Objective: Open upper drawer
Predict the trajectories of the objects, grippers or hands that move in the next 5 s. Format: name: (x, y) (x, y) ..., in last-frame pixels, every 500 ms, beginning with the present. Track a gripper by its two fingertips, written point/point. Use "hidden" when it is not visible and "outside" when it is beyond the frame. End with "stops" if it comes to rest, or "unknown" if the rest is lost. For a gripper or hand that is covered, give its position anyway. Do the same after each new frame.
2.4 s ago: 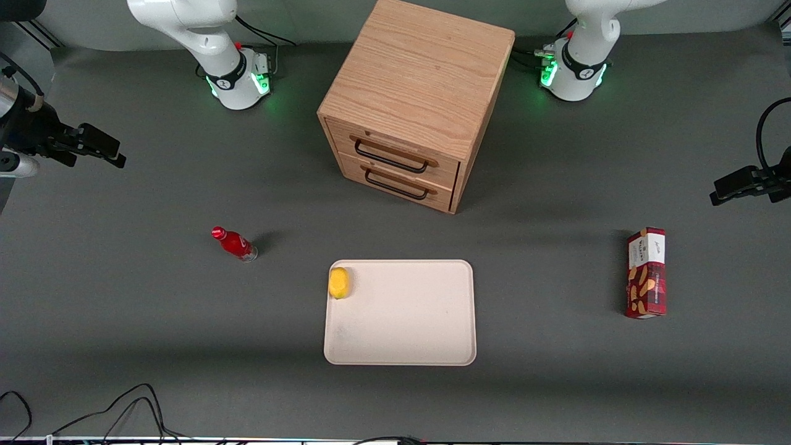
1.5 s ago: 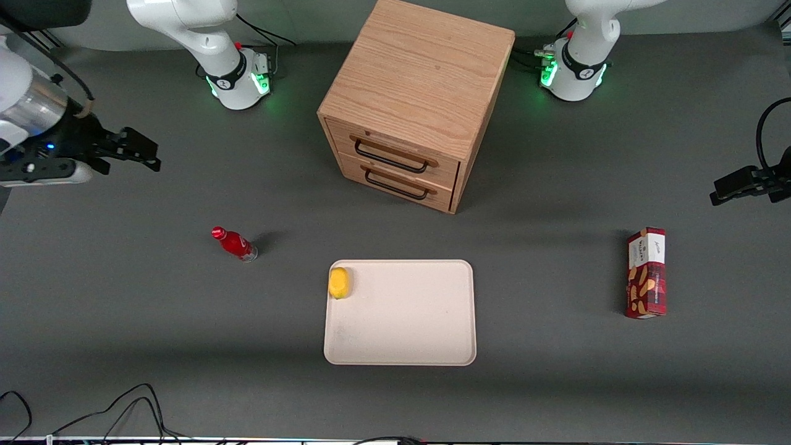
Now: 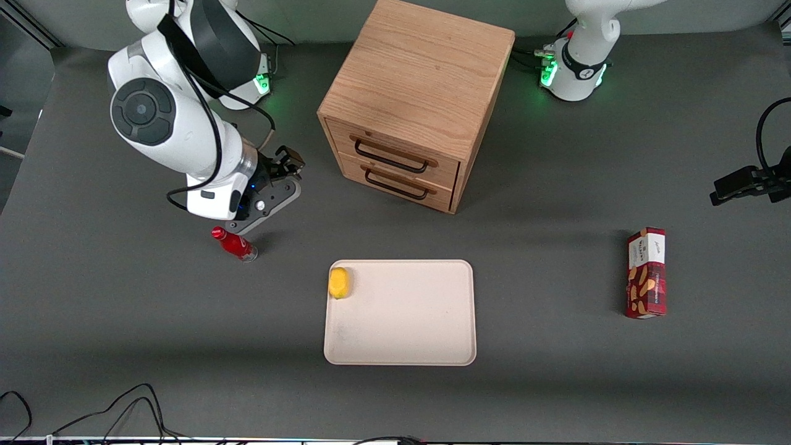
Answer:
gripper: (260, 203)/(296, 177) (277, 200)/(308, 168) (310, 199)/(335, 164) (345, 192)/(367, 156) (363, 192)/(383, 155) (369, 190)/(388, 155) (374, 189)/(392, 154) (375, 189)/(393, 154) (375, 192)/(393, 157) stops

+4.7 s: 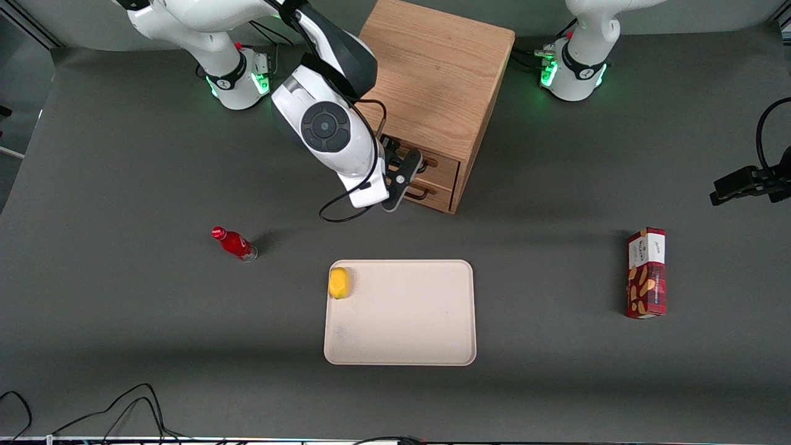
upper wooden drawer with black handle: (392, 152) (392, 153) (391, 158) (389, 162) (387, 167) (385, 172) (382, 176) (380, 182) (377, 188) (374, 195) (372, 199)
gripper: (375, 195)/(393, 161) (374, 197)/(393, 163) (367, 208)/(386, 174) (368, 216)/(387, 182) (363, 226)/(383, 192) (356, 236)/(376, 202) (352, 246)/(373, 213) (344, 257)/(367, 225) (332, 269)/(356, 237) (327, 282)/(352, 250) (323, 293)/(349, 261)

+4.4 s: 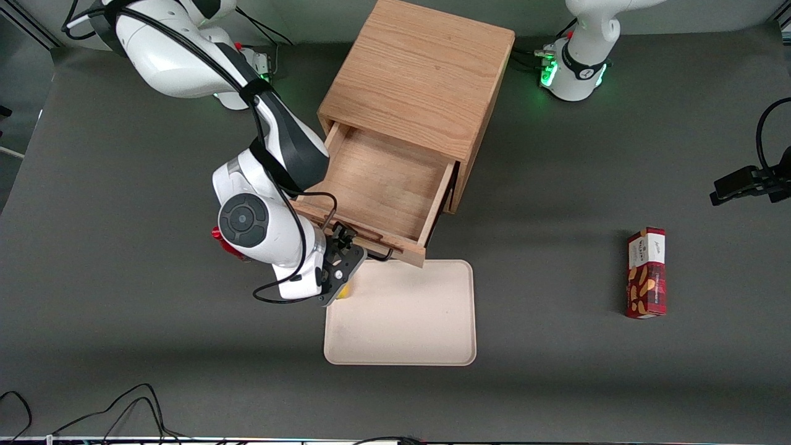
gripper: (327, 280)/(351, 248) (327, 290)/(352, 257) (315, 301)/(342, 269) (312, 307)/(340, 275) (311, 308)/(339, 277) (308, 309)/(336, 276) (292, 297)/(323, 262) (246, 241)/(282, 204) (146, 166)/(191, 146) (111, 153)/(155, 150) (108, 168)/(152, 167)

